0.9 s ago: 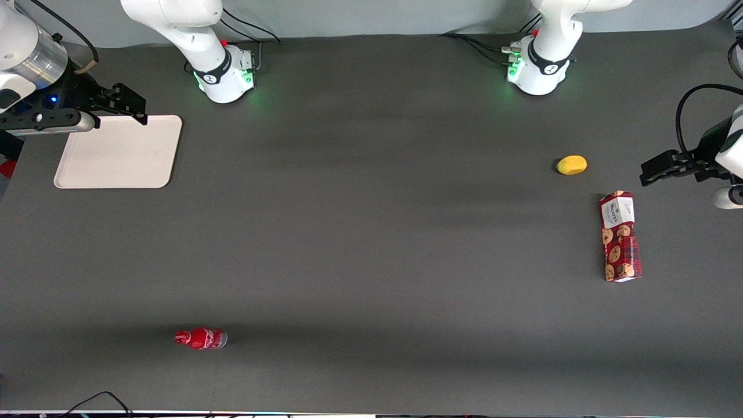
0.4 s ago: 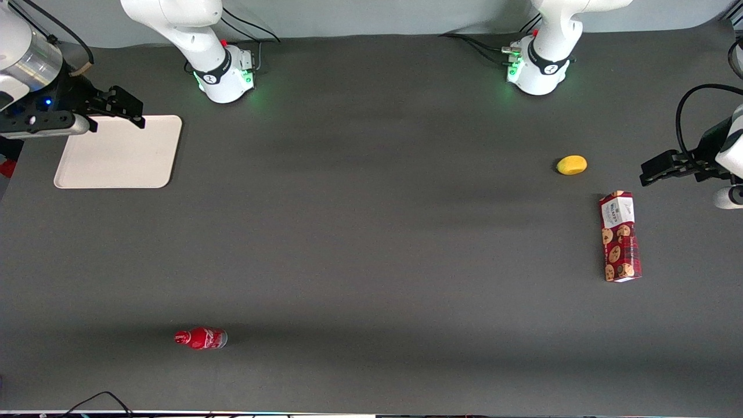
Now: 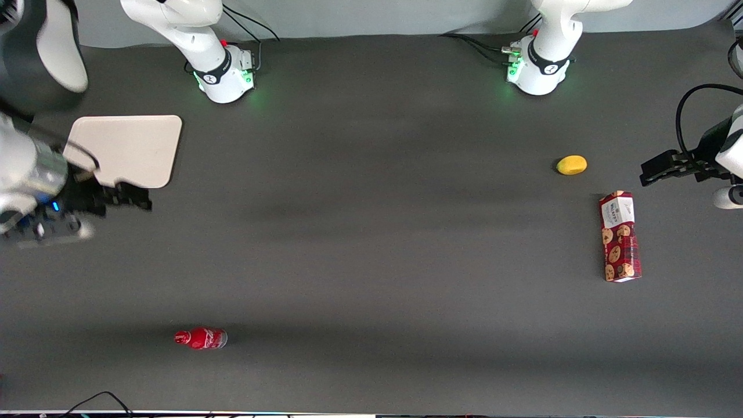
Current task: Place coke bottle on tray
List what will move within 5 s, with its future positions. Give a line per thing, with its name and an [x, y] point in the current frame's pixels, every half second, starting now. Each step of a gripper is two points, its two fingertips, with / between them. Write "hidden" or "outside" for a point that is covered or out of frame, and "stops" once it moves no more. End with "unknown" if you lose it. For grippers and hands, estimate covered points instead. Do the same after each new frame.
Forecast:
red coke bottle: [202, 339] [202, 339] [202, 339] [202, 339] [202, 339] [201, 339] [200, 338] [166, 301] [112, 243] [52, 179] [49, 154]
gripper: [107, 210]/[150, 205] [143, 298]/[184, 291] [154, 332]/[193, 322] [161, 342]/[195, 333] [167, 343]/[193, 335] [173, 342]/[188, 337] [173, 340]/[187, 336] [138, 309]/[154, 304] [59, 189]/[79, 185] outside [13, 142]/[27, 139]

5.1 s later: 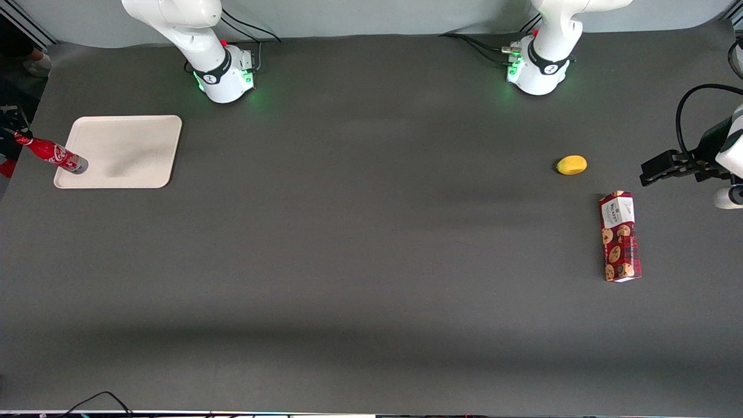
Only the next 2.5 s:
red coke bottle: [55, 153] [59, 145] [69, 145] [75, 150] stops
gripper: [16, 141]/[29, 137] [22, 129]/[34, 126] [34, 127]/[46, 123] [38, 135]/[56, 128] [19, 144]/[52, 130] outside/[25, 131]

